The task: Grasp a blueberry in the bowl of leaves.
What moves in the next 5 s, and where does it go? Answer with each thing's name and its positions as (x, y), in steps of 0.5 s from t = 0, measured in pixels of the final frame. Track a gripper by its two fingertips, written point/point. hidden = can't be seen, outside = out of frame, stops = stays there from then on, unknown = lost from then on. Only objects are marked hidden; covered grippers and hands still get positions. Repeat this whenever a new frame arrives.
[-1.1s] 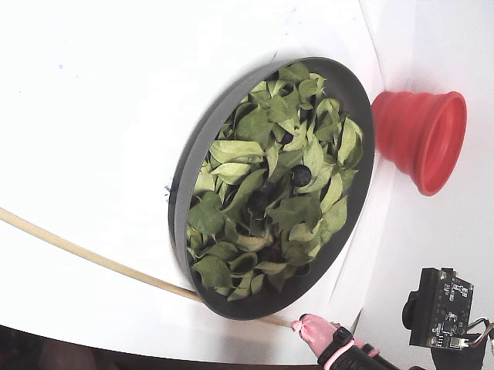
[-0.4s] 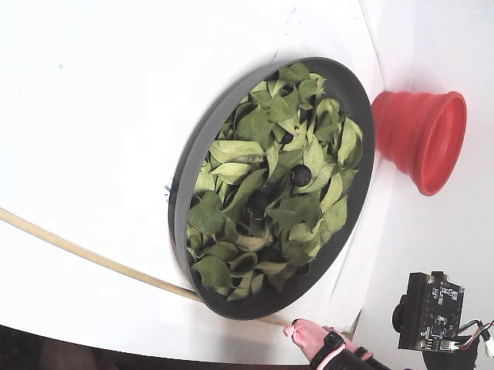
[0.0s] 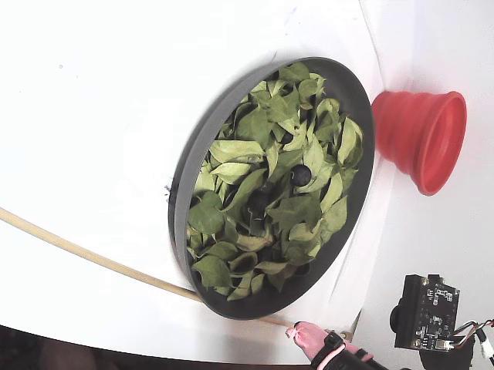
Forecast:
gripper: (289, 332)/(323, 333) (305, 316)/(337, 324) (301, 292)/(332, 304) (293, 273)/(322, 286) (284, 254)/(312, 269) (276, 231)/(300, 249) (267, 209)/(289, 229) (256, 205)/(276, 224) (254, 196)/(272, 218) (247, 193)/(266, 215) (245, 191)/(263, 213)

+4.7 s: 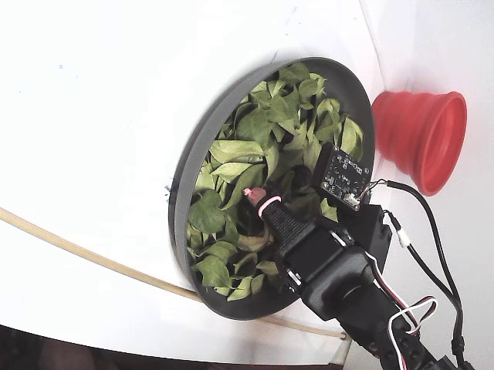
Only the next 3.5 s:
gripper: (245, 192)/(264, 214) (245, 191)/(262, 213) (246, 191)/(262, 213) (246, 191)/(260, 212) (247, 193)/(258, 209) (244, 195)/(254, 207) (241, 192)/(251, 205) (240, 191)/(250, 203)

